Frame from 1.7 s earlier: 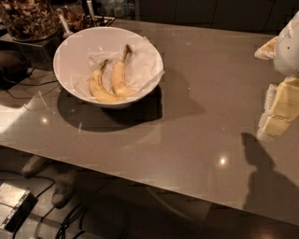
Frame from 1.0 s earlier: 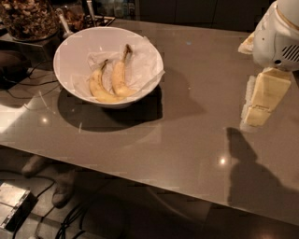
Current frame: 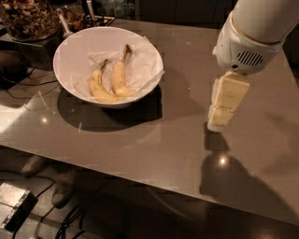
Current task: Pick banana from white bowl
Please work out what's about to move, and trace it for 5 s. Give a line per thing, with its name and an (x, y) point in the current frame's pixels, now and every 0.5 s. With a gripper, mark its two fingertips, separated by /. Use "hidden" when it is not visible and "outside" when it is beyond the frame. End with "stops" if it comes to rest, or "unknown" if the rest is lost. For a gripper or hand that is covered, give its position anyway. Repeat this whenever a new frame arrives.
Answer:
robot gripper: (214, 129)/(214, 53) (193, 122)/(203, 51) (172, 115)/(192, 50) (148, 106)/(180, 47) (119, 94)/(165, 45) (115, 91)/(161, 45) (106, 88)/(145, 50) (96, 85)/(129, 57) (96, 82)/(128, 63) (103, 81)/(129, 65) (110, 84)/(135, 71)

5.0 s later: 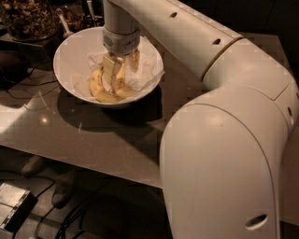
yellow banana with long stem: (120, 77) (120, 77) (121, 78) (121, 79) (121, 81) (117, 79) (114, 74) (114, 67) (118, 63) (128, 58) (138, 53)
robot gripper: (110, 84)/(135, 71) (113, 92)/(137, 80) (116, 94)/(139, 85) (117, 95)/(134, 88) (118, 95)/(131, 89) (118, 91)/(129, 85) (117, 84)/(127, 79) (118, 78)/(127, 73) (123, 73)/(130, 68) (134, 69)/(140, 64) (144, 65)/(150, 59)

